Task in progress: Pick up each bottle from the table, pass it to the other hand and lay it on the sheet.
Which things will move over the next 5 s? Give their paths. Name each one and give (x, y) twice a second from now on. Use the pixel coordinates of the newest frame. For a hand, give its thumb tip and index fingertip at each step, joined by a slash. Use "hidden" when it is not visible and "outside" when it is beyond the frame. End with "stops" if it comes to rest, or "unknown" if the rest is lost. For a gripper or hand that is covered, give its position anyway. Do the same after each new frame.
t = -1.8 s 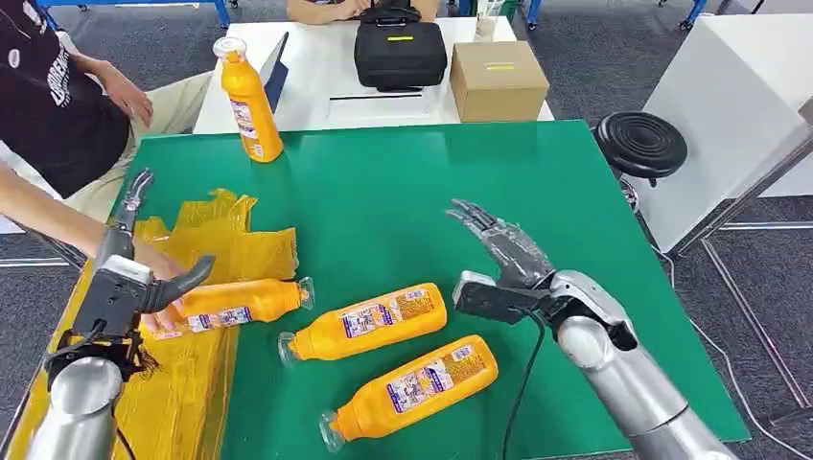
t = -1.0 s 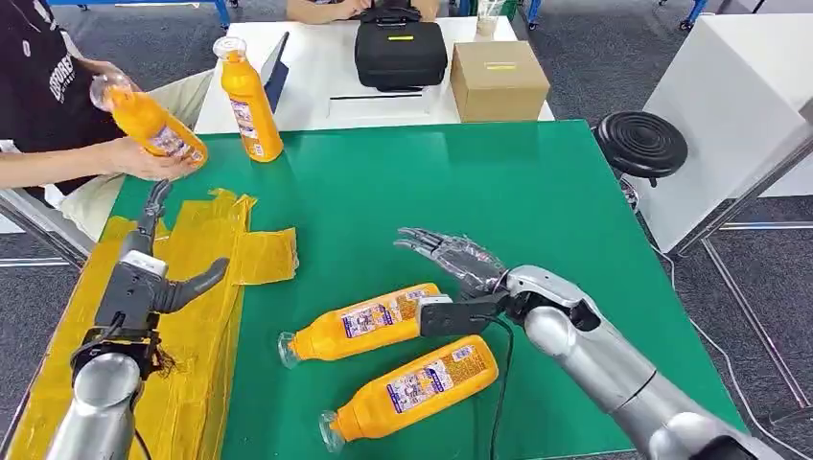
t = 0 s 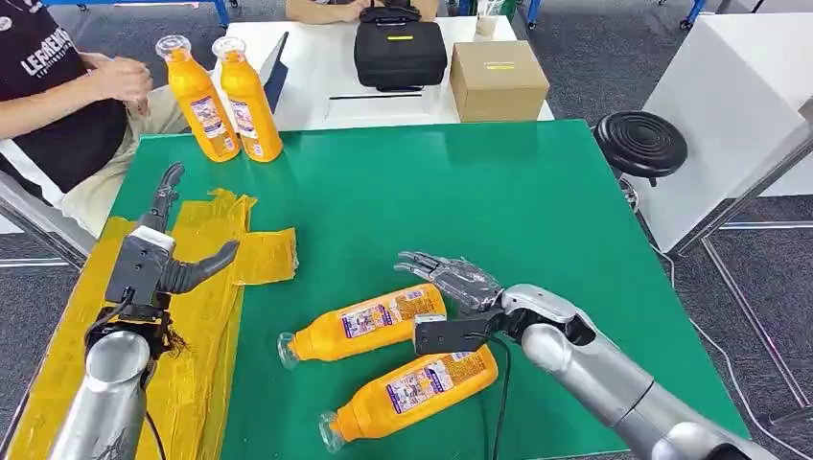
orange detergent bottle: (366, 324) (366, 324) (366, 324) (366, 324) (366, 324) (366, 324) (365, 323) (361, 313) (360, 283) (365, 253) (362, 226)
left robot hand: (236, 243)/(180, 165) (239, 240)/(183, 163) (241, 236)/(184, 164) (243, 240)/(187, 168) (246, 243)/(191, 170) (250, 243)/(196, 172) (252, 243)/(197, 172) (253, 246)/(198, 173) (252, 247)/(195, 174) (240, 238)/(185, 174) (268, 241)/(231, 178)
right robot hand: (426, 324)/(394, 266) (420, 325)/(390, 269) (391, 320)/(372, 267) (386, 332)/(372, 281) (385, 337)/(372, 283) (382, 343)/(375, 282) (382, 343)/(373, 282) (389, 343)/(378, 286) (391, 321)/(389, 262) (396, 299)/(399, 235) (395, 278)/(399, 212)
human hand on the left: (142, 70)/(147, 102) (117, 57)/(124, 74) (122, 71)/(130, 95) stops

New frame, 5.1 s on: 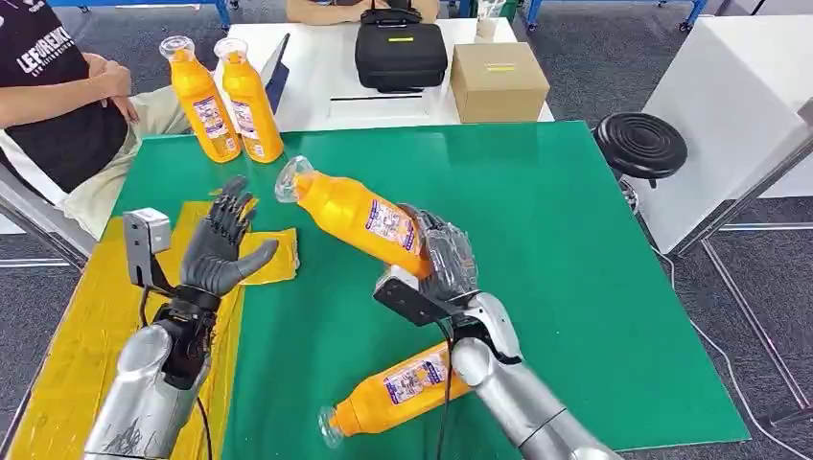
orange detergent bottle: (361, 221) (353, 223) (346, 224) (338, 226) (327, 223) (334, 214) (316, 219) (298, 224) (282, 228) (274, 231) (266, 233)
left robot hand: (276, 243)/(243, 179) (293, 247)/(262, 184) (310, 252)/(282, 188) (328, 253)/(303, 186) (341, 256)/(327, 172) (346, 257)/(326, 167) (335, 250)/(313, 163) (325, 244)/(299, 159) (315, 239)/(287, 160) (309, 240)/(282, 177) (302, 241)/(277, 194)
right robot hand: (394, 273)/(399, 207) (382, 277)/(391, 211) (369, 280)/(382, 215) (357, 282)/(372, 218) (353, 279)/(362, 210) (352, 270)/(362, 199) (339, 273)/(345, 204) (326, 277)/(327, 209) (315, 280)/(311, 214) (309, 281)/(302, 215) (302, 283)/(294, 217)

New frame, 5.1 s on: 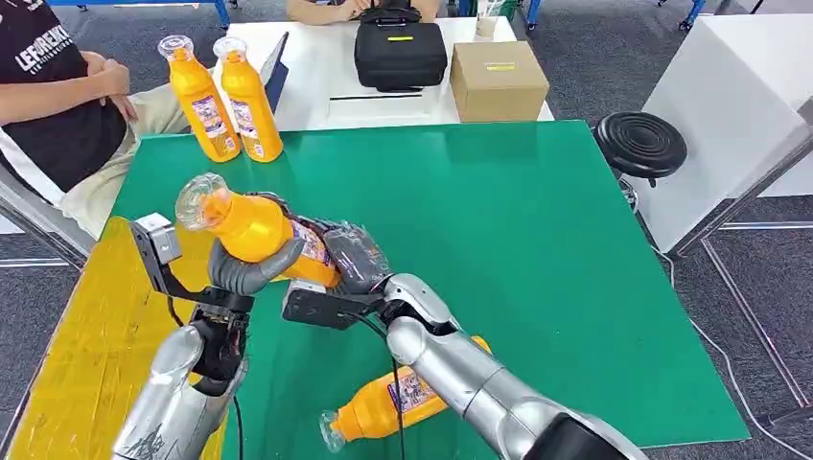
orange detergent bottle: (264, 234) (228, 228) (145, 221) (138, 229) (197, 271) (221, 304) stops
left robot hand: (301, 241)/(276, 197) (269, 232)/(238, 191) (192, 215)/(151, 182) (191, 234)/(142, 194) (221, 292)/(231, 238) (244, 330)/(259, 280) (253, 329)/(273, 276) (251, 326)/(269, 268) (230, 304)/(243, 247) (200, 268)/(209, 214) (196, 240)/(182, 180)
right robot hand: (301, 283)/(292, 217) (311, 291)/(301, 219) (339, 313)/(325, 225) (399, 291)/(403, 203) (443, 286)/(459, 201) (441, 273)/(455, 184) (434, 270)/(447, 183) (427, 269)/(438, 181) (424, 271)/(431, 183) (423, 276)/(427, 190) (429, 301)/(413, 218)
human hand on the left: (121, 69)/(128, 93) (120, 63)/(129, 89) (122, 62)/(131, 88) (122, 69)/(131, 93) (122, 69)/(131, 93) (122, 66)/(131, 91) (124, 69)/(133, 93) (124, 69)/(133, 93) (123, 68)/(133, 92) (123, 67)/(133, 92) (151, 155)/(138, 194)

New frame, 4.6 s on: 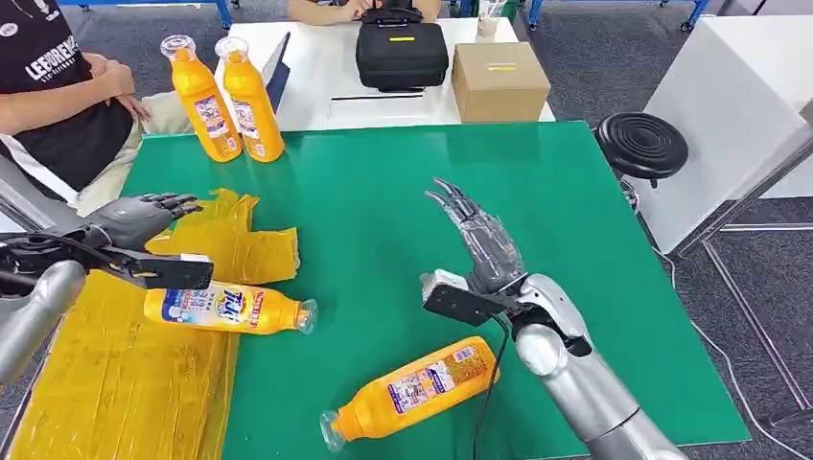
orange detergent bottle: (226, 308) (227, 305) (216, 289) (160, 221) (175, 137) (216, 134) (250, 130) stops
orange detergent bottle: (413, 391) (413, 391) (413, 391) (413, 391) (413, 391) (413, 391) (413, 391) (413, 391) (412, 391) (408, 384) (397, 359)
left robot hand: (194, 260)/(202, 207) (196, 234)/(177, 173) (198, 217)/(153, 152) (196, 233)/(136, 182) (192, 233)/(131, 186) (192, 242)/(132, 196) (193, 250)/(135, 206) (198, 252)/(140, 210) (201, 250)/(144, 206) stops
right robot hand: (423, 277)/(426, 192) (430, 307)/(410, 225) (438, 347)/(400, 268) (450, 430)/(410, 351) (485, 445)/(455, 358) (490, 432)/(464, 350) (491, 420)/(469, 341) (474, 414)/(451, 335) (454, 417)/(426, 342) (437, 412)/(412, 343) (428, 385)/(406, 329)
human hand on the left: (123, 67)/(133, 91) (158, 177)/(140, 219) (176, 252)/(139, 306) (127, 191)/(108, 229) (188, 163)/(203, 182) (223, 162)/(242, 180) (255, 160)/(274, 177) (225, 135)/(238, 156) (141, 85)/(151, 113) (117, 57)/(129, 78) (121, 67)/(132, 91)
human hand on the right: (147, 107)/(146, 122) (149, 104)/(147, 122) (151, 101)/(148, 121) (149, 98)/(147, 118) (138, 88)/(141, 108) (145, 95)/(145, 114) (150, 100)/(149, 119) (148, 97)/(148, 118) (145, 93)/(146, 115) (150, 100)/(148, 119) (151, 109)/(149, 126)

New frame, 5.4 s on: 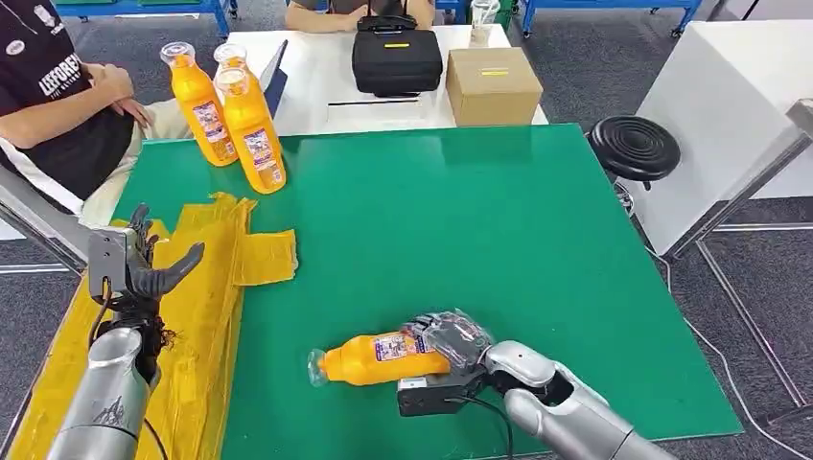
orange detergent bottle: (395, 356) (389, 315) (383, 273) (383, 244) (378, 233) (351, 229) (359, 219) (349, 242) (366, 251) (392, 245) (432, 215)
left robot hand: (201, 245)/(145, 205) (251, 263)/(213, 207) (301, 281)/(281, 210) (325, 278)/(312, 193) (333, 265)/(320, 175) (342, 259)/(331, 175) (330, 249)/(312, 177) (320, 247)/(307, 173) (321, 252)/(307, 181) stops
right robot hand: (426, 381)/(403, 327) (417, 349)/(408, 292) (409, 317)/(413, 257) (402, 292)/(414, 231) (392, 283)/(407, 220) (365, 283)/(382, 218) (359, 279)/(389, 217) (339, 300)/(378, 247) (348, 300)/(397, 251) (366, 286)/(422, 245) (396, 253)/(459, 225)

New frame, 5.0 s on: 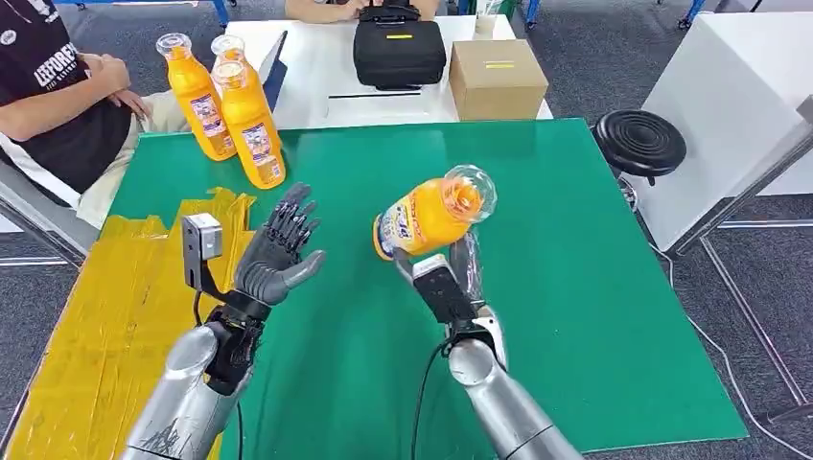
orange detergent bottle: (432, 215) (418, 215) (385, 217) (367, 212) (351, 216) (325, 228) (311, 234) (303, 234) (293, 229) (282, 229) (269, 236)
left robot hand: (323, 254)/(305, 186) (324, 253)/(304, 186) (323, 253)/(300, 186) (321, 258)/(299, 190) (320, 265)/(298, 197) (320, 265)/(295, 199) (316, 265)/(287, 202) (311, 269)/(274, 206) (304, 273)/(256, 204) (296, 276)/(240, 203) (282, 282)/(234, 207)
right robot hand: (396, 253)/(459, 225) (387, 253)/(448, 224) (363, 264)/(418, 227) (352, 260)/(400, 218) (341, 263)/(383, 216) (322, 273)/(356, 223) (312, 276)/(341, 227) (306, 275)/(332, 225) (299, 271)/(322, 219) (290, 269)/(311, 217) (278, 277)/(301, 226)

